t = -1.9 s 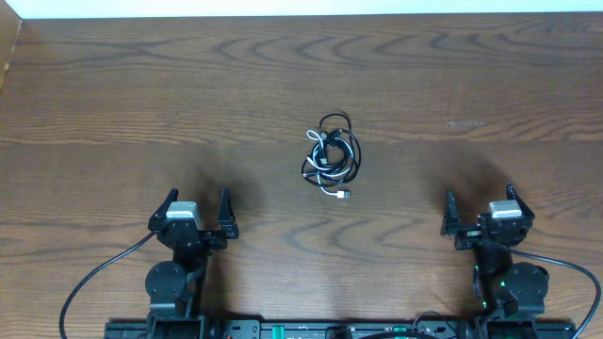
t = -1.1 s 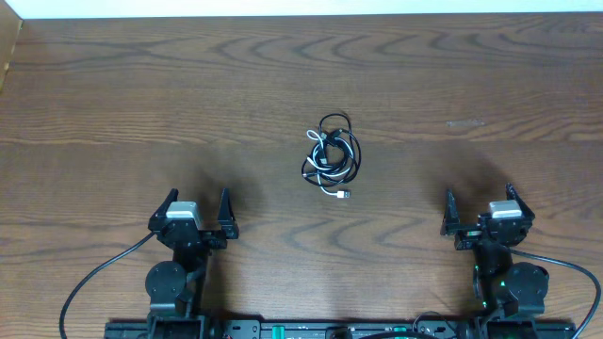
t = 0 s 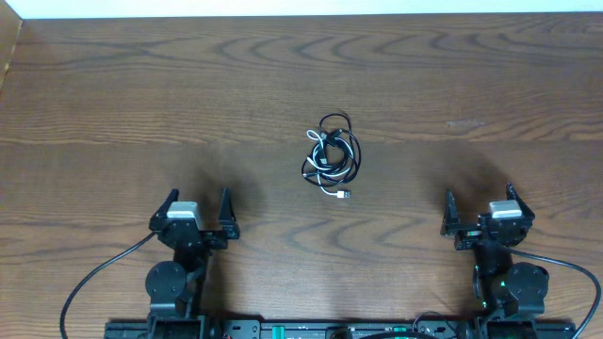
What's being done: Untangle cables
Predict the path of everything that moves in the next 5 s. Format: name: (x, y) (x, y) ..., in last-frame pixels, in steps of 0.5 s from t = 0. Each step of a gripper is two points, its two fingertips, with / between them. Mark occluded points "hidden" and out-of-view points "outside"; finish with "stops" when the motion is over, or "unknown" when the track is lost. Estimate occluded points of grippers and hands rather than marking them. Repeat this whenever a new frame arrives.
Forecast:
white cable: (328, 161) (328, 161) (328, 161) (328, 161) (327, 161) (325, 161) (322, 160) (323, 153) (332, 105) (340, 108) (332, 120)
long black cable: (334, 153) (334, 153) (334, 153) (334, 153) (334, 153) (332, 154) (331, 156) (332, 148) (350, 93) (355, 104) (346, 112)
short black cable: (332, 157) (332, 157) (332, 157) (332, 157) (331, 158) (329, 159) (327, 160) (328, 153) (344, 100) (351, 104) (341, 114)
robot's left gripper: (179, 189)/(227, 191) (207, 194)/(251, 204) (197, 155)/(245, 159) (220, 147)/(242, 150) (224, 169)/(255, 161) (249, 168)/(284, 170) (243, 169)/(279, 171) (243, 169)/(279, 171) (264, 153)/(298, 158) (284, 123)/(322, 138) (288, 110)/(321, 123)
robot's right gripper: (448, 191)/(502, 186) (435, 193)/(487, 182) (427, 170)/(476, 150) (414, 152)/(426, 146) (362, 181)/(397, 166) (313, 151)/(346, 139) (326, 154)/(348, 157) (344, 158)/(344, 158) (366, 86)/(366, 86) (368, 92)/(368, 92) (345, 104)/(345, 104)

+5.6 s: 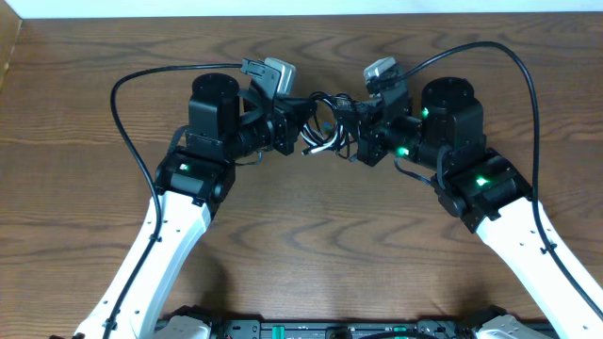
white cable: (321, 135) (319, 124) hidden hidden hidden (251, 153) (249, 161) (258, 170) (289, 191) (301, 200) (298, 202)
long black cable: (334, 121) (316, 121) hidden hidden hidden (263, 136) (264, 141) (280, 159) (309, 204) (320, 221) (316, 221)
short black cable: (328, 126) (322, 127) hidden hidden hidden (255, 154) (254, 158) (265, 170) (288, 201) (297, 214) (297, 214)
robot's left gripper: (313, 102)/(315, 103) (258, 100)/(259, 100) (193, 103)/(195, 103) (244, 85)/(246, 86) (252, 93)/(253, 94) (252, 93)/(254, 95) (252, 93)/(254, 95) (251, 100)/(253, 101) (231, 76)/(232, 77) (219, 113)/(234, 112) (205, 128)/(222, 125)
robot's right gripper: (337, 112)/(337, 112) (386, 128)/(386, 128) (410, 123)/(410, 123) (355, 132)/(369, 126) (313, 144)/(334, 127) (284, 144)/(300, 123) (270, 142)/(278, 130) (325, 124)/(325, 124) (326, 165)/(344, 152) (320, 224)/(334, 204) (297, 228)/(310, 208)

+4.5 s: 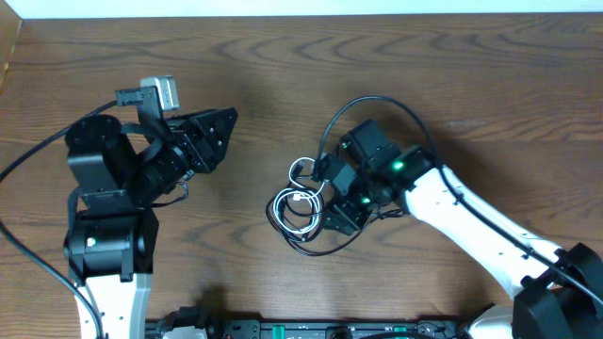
white cable: (301, 200) (298, 202) (295, 208) (310, 145) (333, 116) (337, 121) stops
long black cable: (320, 221) (316, 221) (309, 212) (325, 118) (357, 66) (417, 92) (518, 134) (599, 168) hidden hidden hidden
short black cable: (297, 214) (297, 214) (295, 214) (300, 156) (313, 119) stops
robot's left gripper: (219, 113)/(234, 112) (205, 128)/(222, 125) (204, 129)/(221, 126) (204, 132)/(222, 128) (234, 134)/(252, 138) (250, 134)/(266, 139) (251, 142)/(267, 146) (252, 147)/(267, 151) stops
robot's right gripper: (320, 224)/(334, 204) (297, 228)/(310, 208) (286, 206)/(286, 206) (303, 55)/(303, 55) (358, 28)/(358, 28) (480, 5)/(480, 5) outside outside outside outside outside

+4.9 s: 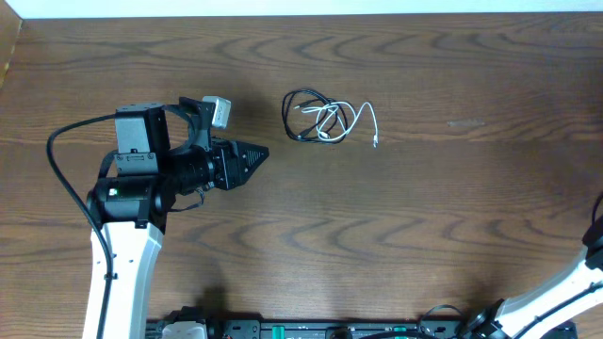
robot's right gripper: outside (600, 167)/outside outside (576, 165)/(576, 165) (570, 208)/(570, 208) (558, 230)/(560, 233) (552, 203)/(579, 233) (568, 186)/(579, 197) (601, 157)/(601, 157) outside outside

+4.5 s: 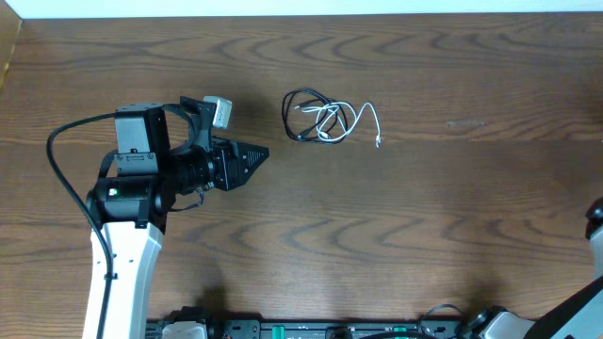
robot's left gripper: (252, 147)/(267, 151) (252, 147)/(267, 151) (252, 147)/(267, 151) (252, 147)/(267, 151) (251, 146)/(267, 151) (251, 146)/(267, 150) (251, 146)/(267, 150) (238, 144)/(249, 145) (213, 150)/(237, 154) (215, 166)/(238, 168) (215, 168)/(238, 171)
robot's right gripper: outside outside (584, 131)/(588, 167) (573, 182)/(572, 226) (600, 163)/(586, 205) (568, 164)/(570, 184) (500, 193)/(500, 193) (381, 156)/(387, 154) (348, 133)/(382, 131) (323, 130)/(354, 128) (330, 140)/(360, 141)

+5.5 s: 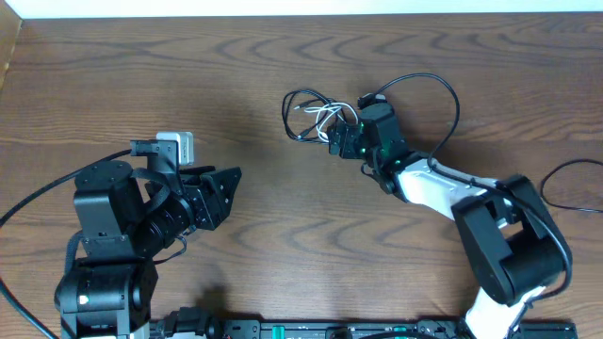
white cable: (333, 120) (333, 121) (333, 121) (333, 112) (357, 82) (351, 63) (347, 61) (343, 66) (343, 65) (345, 72) (339, 87)
short black cable: (312, 117) (312, 117) (312, 117) (317, 119) (347, 126) (337, 141) (336, 151) (338, 168) (334, 168) (338, 173) (349, 193)
robot's left gripper: (215, 168)/(238, 171) (215, 168)/(238, 171) (215, 168)/(238, 171) (216, 170)/(239, 172) (214, 169)/(241, 172) (228, 162)/(267, 170) (241, 145)/(277, 165) (307, 141)/(328, 177) (310, 116)/(328, 136) (313, 106)/(336, 123) (335, 143)/(354, 158)
robot's right gripper: (329, 128)/(361, 131) (336, 127)/(358, 130) (348, 125)/(353, 127) (342, 112)/(342, 112) (365, 70)/(365, 70) (360, 50)/(360, 50) (361, 34)/(361, 34) (356, 39)/(356, 39) (354, 45)/(354, 45) (351, 48)/(351, 48) (348, 52)/(348, 52)

